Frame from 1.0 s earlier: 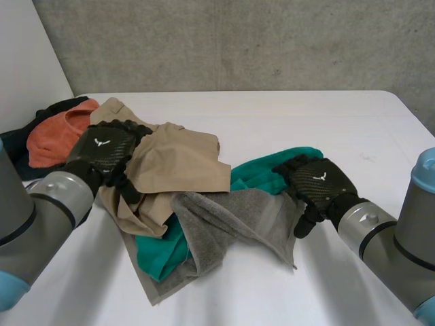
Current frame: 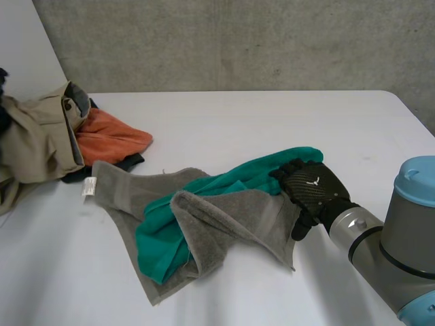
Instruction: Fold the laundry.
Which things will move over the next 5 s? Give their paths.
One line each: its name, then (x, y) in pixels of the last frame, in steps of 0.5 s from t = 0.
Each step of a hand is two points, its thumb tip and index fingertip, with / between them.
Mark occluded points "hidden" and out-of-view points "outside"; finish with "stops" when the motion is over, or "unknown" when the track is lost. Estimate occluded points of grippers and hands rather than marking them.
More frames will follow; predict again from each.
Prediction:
khaki trousers: (35, 144) (48, 146) (42, 155) (37, 166) (37, 159) (37, 151) (37, 149) (36, 151) stops
green cloth: (214, 200) (214, 200) (214, 200) (82, 127) (90, 163) (99, 185) (103, 190) (104, 191) (105, 192) (104, 195) (103, 196)
gray towel: (194, 224) (194, 224) (194, 224) (200, 222) (200, 222) (200, 221) (211, 221) (229, 221) (247, 221) (250, 221) (250, 221)
left robot hand: outside (113, 194)/(128, 128) (154, 246)/(172, 191) outside (95, 188)/(109, 125) (93, 191)/(105, 145) (107, 217)/(123, 174) (134, 255)/(158, 199) (160, 294)/(193, 225) (183, 311)/(215, 241) (187, 299)/(209, 233)
right robot hand: (296, 237)/(271, 174) (296, 242)/(269, 177) (287, 252)/(258, 188) (286, 248)/(260, 184) (290, 257)/(261, 192) (259, 259)/(239, 216) (259, 247)/(245, 219) (295, 226)/(280, 200) (332, 206)/(315, 182) (337, 209)/(318, 181) (336, 212)/(317, 183)

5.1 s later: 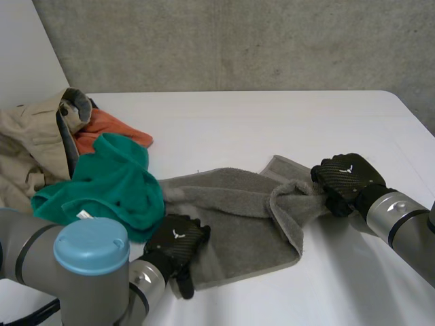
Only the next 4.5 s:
khaki trousers: (35, 153) (35, 153) (35, 153) (35, 153) (35, 153) (35, 153) (37, 145) (39, 137) stops
green cloth: (103, 196) (102, 198) (102, 200) (105, 202) (111, 205) (117, 209) (105, 205) (94, 201) (88, 201) (85, 202)
gray towel: (250, 221) (263, 195) (268, 181) (247, 92) (248, 113) (257, 166) (254, 169) (251, 172) stops
left robot hand: (188, 295)/(207, 230) (154, 198)/(165, 160) (126, 149)/(131, 128) (89, 79)/(91, 57) (92, 134)/(100, 94) (105, 223)/(121, 162) (103, 212)/(116, 151) (102, 202)/(111, 141) (124, 204)/(133, 163) (147, 208)/(156, 187)
right robot hand: (336, 212)/(317, 183) (370, 180)/(353, 152) (381, 161)/(360, 139) (381, 87)/(371, 65) (386, 118)/(378, 98) (393, 179)/(383, 163) (387, 182)/(376, 165) (382, 185)/(369, 166) (385, 189)/(371, 170) (389, 192)/(376, 174)

